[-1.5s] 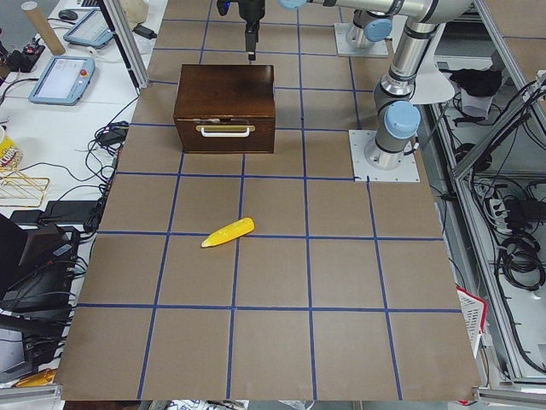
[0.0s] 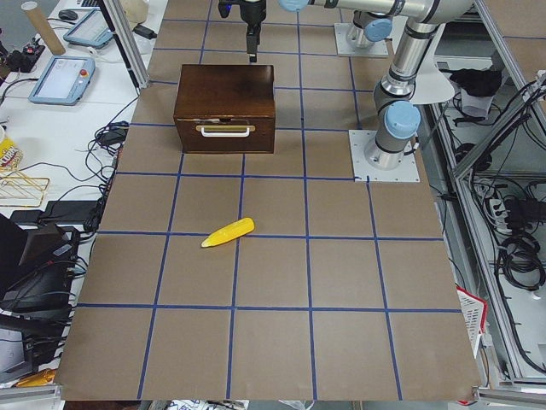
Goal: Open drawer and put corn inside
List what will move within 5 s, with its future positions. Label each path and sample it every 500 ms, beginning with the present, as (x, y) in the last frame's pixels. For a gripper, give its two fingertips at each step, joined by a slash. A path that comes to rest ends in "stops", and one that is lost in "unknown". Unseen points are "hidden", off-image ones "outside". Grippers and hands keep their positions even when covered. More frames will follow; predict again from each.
black two-finger gripper: (253, 61)/(253, 52) (250, 64)/(250, 54) (247, 66)/(247, 56) (241, 77)/(242, 67) (228, 109)/(230, 98) (221, 131)/(223, 120) (213, 152)/(216, 141) (214, 159)/(217, 148) (219, 158)/(220, 148) stops

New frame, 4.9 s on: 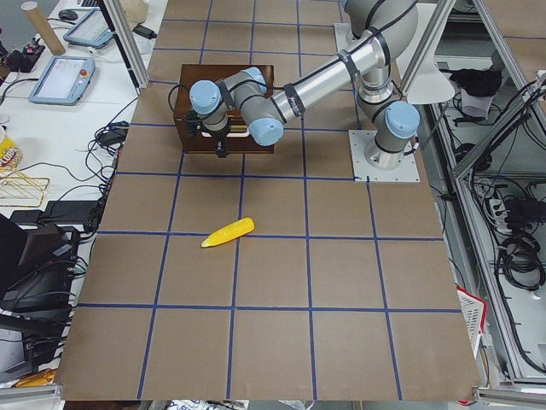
wooden drawer with white handle: (226, 112) (226, 113) (226, 113) (226, 117) (226, 124) (225, 130) stops
black two-finger gripper: (222, 156)/(223, 150) (221, 158)/(222, 153) (221, 160)/(222, 157) (221, 166)/(222, 162) (222, 173)/(223, 170) (223, 180)/(223, 177) (223, 184)/(223, 179) (222, 188)/(223, 181) (221, 197)/(222, 188) (221, 211)/(221, 198) (225, 232)/(223, 219)

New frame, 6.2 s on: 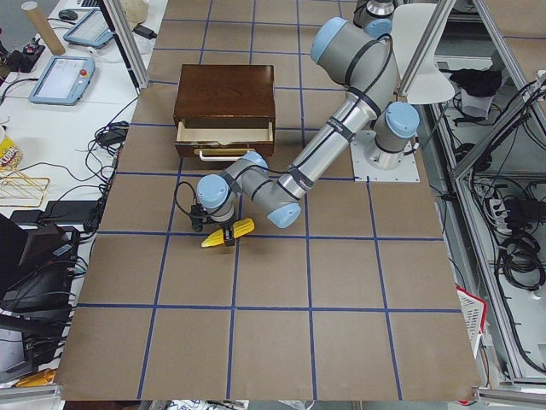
yellow corn cob: (229, 232) (226, 230) (224, 228) (221, 226) (218, 189) (214, 152) (212, 124) (215, 120) (218, 124) (221, 129) (222, 133)
black two-finger gripper: (230, 245)/(226, 232) (228, 241)/(224, 230) (225, 237)/(222, 227) (222, 232)/(220, 224) (218, 195)/(217, 187) (214, 157)/(215, 149) (211, 128)/(213, 120) (214, 124)/(215, 117) (217, 129)/(219, 121) stops

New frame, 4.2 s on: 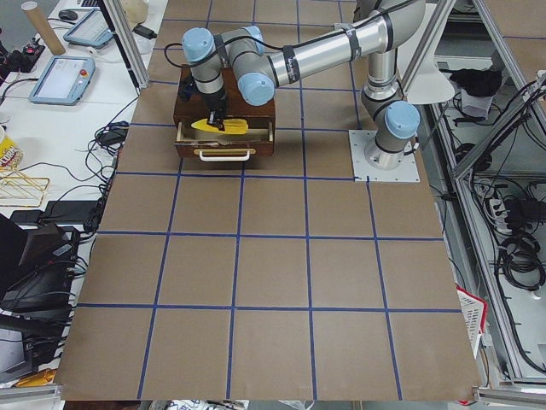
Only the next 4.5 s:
yellow corn cob: (220, 126) (222, 131) (223, 135) (224, 139) stops
black two-finger gripper: (219, 131)/(220, 123) (219, 131)/(220, 122) (219, 131)/(220, 121) (218, 131)/(220, 120) (230, 103)/(231, 93) (241, 74)/(241, 65) (247, 63)/(247, 53) (247, 64)/(247, 55) (249, 62)/(249, 53) (251, 61)/(251, 51)

